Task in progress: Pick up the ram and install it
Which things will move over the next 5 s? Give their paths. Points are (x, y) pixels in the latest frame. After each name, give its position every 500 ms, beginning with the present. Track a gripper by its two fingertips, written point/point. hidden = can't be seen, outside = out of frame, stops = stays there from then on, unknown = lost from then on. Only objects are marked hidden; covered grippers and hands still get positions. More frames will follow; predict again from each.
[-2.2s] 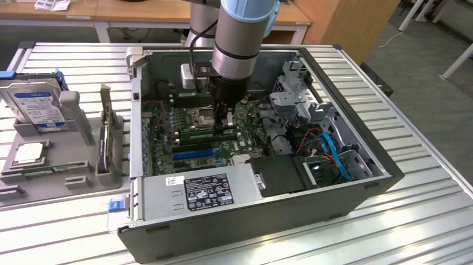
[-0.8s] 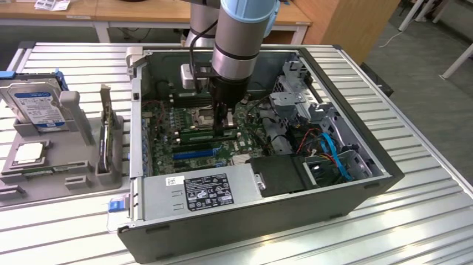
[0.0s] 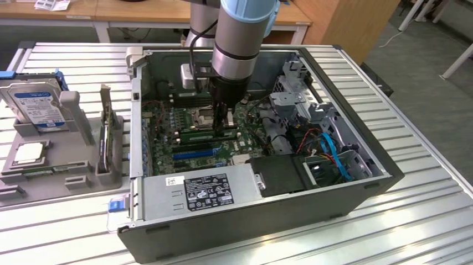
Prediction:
black robot gripper: (219, 137)/(217, 129) (219, 134)/(218, 126) (220, 132)/(218, 123) (220, 130)/(219, 121) (221, 126)/(219, 117) (221, 122)/(220, 114) (222, 119)/(220, 111) (223, 116)/(221, 108) (223, 114)/(221, 105) (223, 111)/(222, 103) (223, 108)/(222, 100)

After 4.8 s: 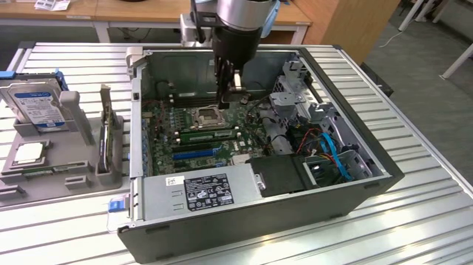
black robot gripper: (223, 109)/(222, 101) (224, 106)/(222, 98) (224, 104)/(223, 96) (225, 101)/(223, 93) (225, 100)/(224, 92) stops

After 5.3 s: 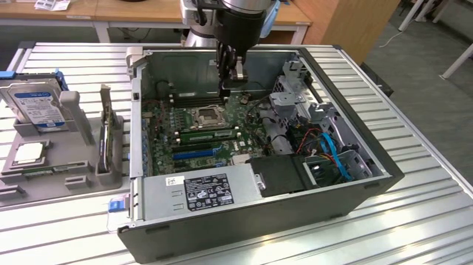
black robot gripper: (225, 96)/(224, 94) (225, 96)/(224, 94) (229, 96)/(228, 94) (234, 96)/(234, 94) (239, 96)/(238, 94) (240, 96)/(239, 93) (240, 96)/(239, 94) (240, 98)/(239, 95) (239, 99)/(239, 97) stops

